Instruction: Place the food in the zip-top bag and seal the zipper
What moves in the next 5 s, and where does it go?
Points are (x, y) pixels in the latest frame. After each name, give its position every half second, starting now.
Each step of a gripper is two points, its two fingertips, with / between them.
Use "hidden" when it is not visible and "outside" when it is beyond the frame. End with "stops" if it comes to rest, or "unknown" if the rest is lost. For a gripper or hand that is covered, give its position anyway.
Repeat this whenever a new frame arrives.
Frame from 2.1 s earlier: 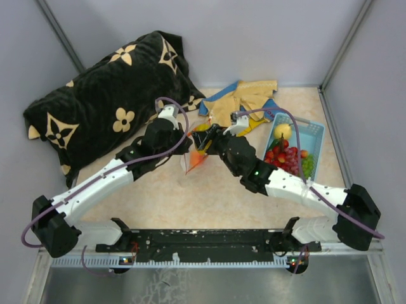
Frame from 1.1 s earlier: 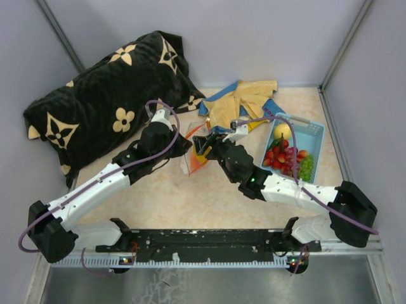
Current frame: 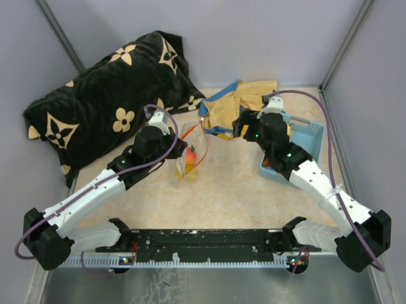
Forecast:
pale yellow pear: (282, 132) (282, 132) (282, 132) (284, 132) hidden hidden hidden hidden (215, 130) (205, 133) (199, 147)
robot's right gripper: (234, 122)/(253, 124) (278, 119)/(295, 127) (283, 124)/(299, 133) (277, 132)/(292, 140) (279, 136)/(293, 142) (287, 124)/(300, 128) (280, 124)/(293, 127) (242, 135)/(255, 134) (204, 145)/(216, 140) (195, 155)/(204, 151) (197, 162)/(209, 157)

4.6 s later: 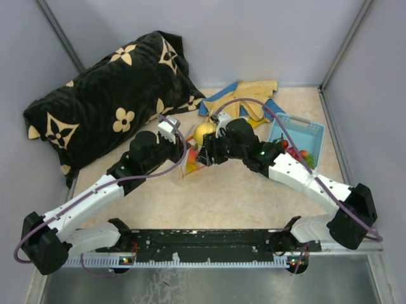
yellow starfruit: (190, 168) (183, 169) (177, 170) (189, 171) (203, 172) (186, 173) (175, 173) (179, 174) stops
orange-red peach: (193, 155) (190, 156) (188, 156) (194, 154) (201, 151) (190, 153) (183, 154) stops
pale yellow pear: (204, 134) (198, 149) (192, 163) (195, 162) (199, 161) (190, 161) (185, 162) stops
robot's left gripper: (190, 144)/(190, 144) (190, 145)/(190, 145) (190, 147)/(190, 147) (186, 147)/(186, 147) (180, 148)/(180, 148) (181, 141)/(181, 141) stops
robot's right gripper: (196, 158)/(205, 154) (197, 162)/(209, 157) (204, 146)/(218, 143) (209, 141)/(209, 141) (210, 135)/(211, 135) (213, 135)/(224, 132) (247, 142)/(263, 142) (277, 158)/(292, 162) (285, 150)/(298, 154) (289, 154)/(292, 155) (295, 151)/(296, 152)

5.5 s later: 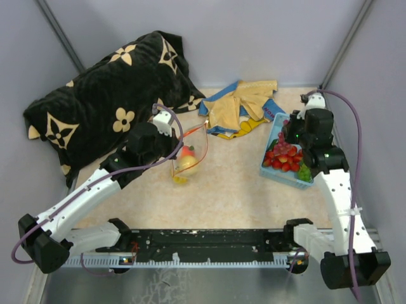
clear zip-top bag with orange zipper: (189, 152) (190, 153) (192, 155) (192, 157) (192, 159) (191, 161) (191, 162) (192, 164) (195, 162) (197, 159) (199, 155)
yellow starfruit: (180, 176) (181, 177) (184, 179) (183, 180) (181, 181) (179, 182) (177, 183) (176, 184) (181, 184) (188, 183) (195, 180)
orange-red peach: (187, 153) (189, 154) (193, 156) (192, 158) (190, 160) (189, 162) (187, 164) (186, 165) (190, 166) (195, 163) (200, 160)
pale yellow pear: (188, 165) (189, 166) (193, 168) (194, 170) (193, 172) (192, 173) (192, 175) (191, 176) (195, 175) (199, 173) (204, 170)
purple grape bunch: (283, 139) (251, 128) (215, 133) (208, 139) (206, 145) (203, 151) (201, 157) (199, 162) (200, 158) (200, 154) (200, 149)
robot's left gripper: (183, 143)/(183, 143) (185, 144)/(185, 144) (186, 145)/(186, 145) (188, 146)/(188, 146) (188, 147)/(188, 147) (188, 150)/(188, 150) (189, 150)/(189, 150) (190, 148)/(190, 148) (191, 148)/(191, 148) (186, 147)/(186, 147) (182, 144)/(182, 144)
robot's right gripper: (285, 128)/(286, 128) (252, 112)/(253, 111) (209, 121)/(209, 120) (191, 131)/(191, 130) (195, 144)/(195, 143) (195, 140)/(199, 132) (196, 141)/(204, 128) (205, 143)/(213, 135) (212, 151)/(213, 151) (212, 133)/(212, 133) (216, 133)/(216, 133)

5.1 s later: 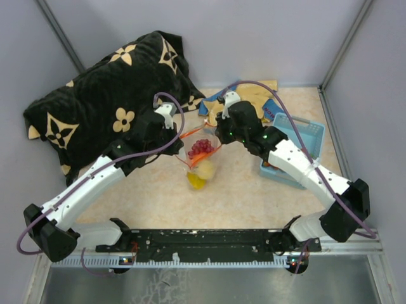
clear zip-top bag with orange zipper: (199, 155) (192, 155) stops
yellow starfruit: (196, 180) (183, 180) stops
orange-red peach: (200, 160) (191, 161) stops
pale yellow pear: (204, 169) (193, 172) stops
red lychee bunch with green leaf: (282, 157) (282, 157) (282, 157) (282, 157) (281, 157) (279, 155) (267, 142) (254, 129) (218, 118) (194, 124) (192, 141)
robot's right gripper: (215, 132)/(216, 132) (220, 127)/(229, 124) (266, 135)/(279, 135) (276, 136)/(289, 138) (279, 140)/(283, 141) (284, 136)/(285, 136) (286, 125)/(287, 125) (258, 112)/(259, 112) (224, 99)/(225, 99) (197, 106)/(197, 105) (195, 125)/(196, 125)

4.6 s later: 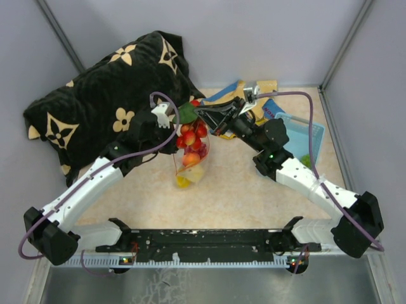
clear zip-top bag with orange zipper: (192, 155) (191, 156) (191, 157) (191, 157) (191, 158) (188, 160) (185, 161) stops
yellow starfruit: (183, 180) (183, 180) (184, 180) (184, 180) (183, 180) (179, 179) (176, 179) stops
orange-red peach: (191, 160) (190, 161) (191, 162) (191, 162) (190, 163) (186, 164) (183, 165) (182, 165) stops
red lychee bunch with green leaf: (191, 125) (192, 144) (191, 144) (191, 143) (190, 145) (188, 154) (187, 161) stops
robot's left gripper: (184, 143)/(184, 143) (183, 143)/(183, 143) (183, 143)/(183, 143) (185, 144)/(185, 144) (185, 145)/(185, 145) (181, 144)/(181, 144) (175, 144)/(175, 144) (178, 146)/(178, 146) (178, 149)/(178, 149) (176, 154)/(176, 154) (175, 154)/(175, 154)
robot's right gripper: (195, 107)/(196, 107) (196, 127)/(196, 126) (199, 129)/(200, 128) (202, 122)/(202, 121) (195, 127)/(196, 126) (193, 142)/(194, 141) (190, 154)/(191, 154) (183, 147)/(183, 146) (178, 144)/(179, 143) (177, 149)/(185, 144) (202, 137)/(210, 135)

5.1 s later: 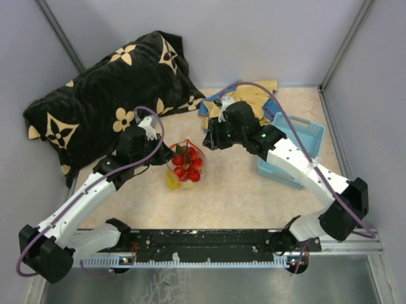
clear zip-top bag with orange zipper: (185, 164) (185, 164) (186, 165) (189, 161) (192, 157) (190, 159) (194, 159) (196, 158) (188, 156) (183, 159) (183, 160)
yellow starfruit: (173, 180) (173, 180) (173, 180) (177, 181) (183, 182) (177, 183) (188, 183) (192, 182) (170, 178) (162, 173) (162, 174)
orange-red peach: (180, 167) (180, 167) (181, 167) (182, 167) (184, 166) (179, 166) (188, 166) (192, 165) (175, 161) (171, 160) (171, 160)
pale yellow pear: (188, 178) (188, 178) (188, 178) (192, 177) (195, 177) (191, 176) (200, 175) (203, 175) (185, 174) (176, 174) (177, 175)
purple grape bunch: hidden hidden hidden hidden (198, 168) (195, 168) (201, 166) (205, 165) (192, 165) (185, 170) (185, 170)
red lychee bunch with green leaf: (187, 163) (188, 163) (189, 163) (190, 158) (191, 152) (191, 151) (194, 150) (196, 150) (187, 148) (184, 153) (184, 154)
robot's left gripper: (175, 154)/(175, 154) (175, 154)/(175, 154) (175, 154)/(175, 154) (173, 151)/(173, 151) (174, 145)/(174, 145) (174, 148)/(174, 148) (175, 142)/(175, 142) (177, 146)/(177, 146) (176, 137)/(176, 137) (175, 140)/(175, 140) (176, 142)/(176, 142)
robot's right gripper: (204, 143)/(210, 141) (203, 158)/(208, 157) (203, 160)/(204, 160) (202, 148)/(202, 148) (212, 147)/(212, 147) (213, 148)/(213, 148) (210, 145)/(210, 145) (213, 145)/(213, 145) (213, 142)/(216, 141) (233, 138)/(246, 136) (275, 157)/(292, 159)

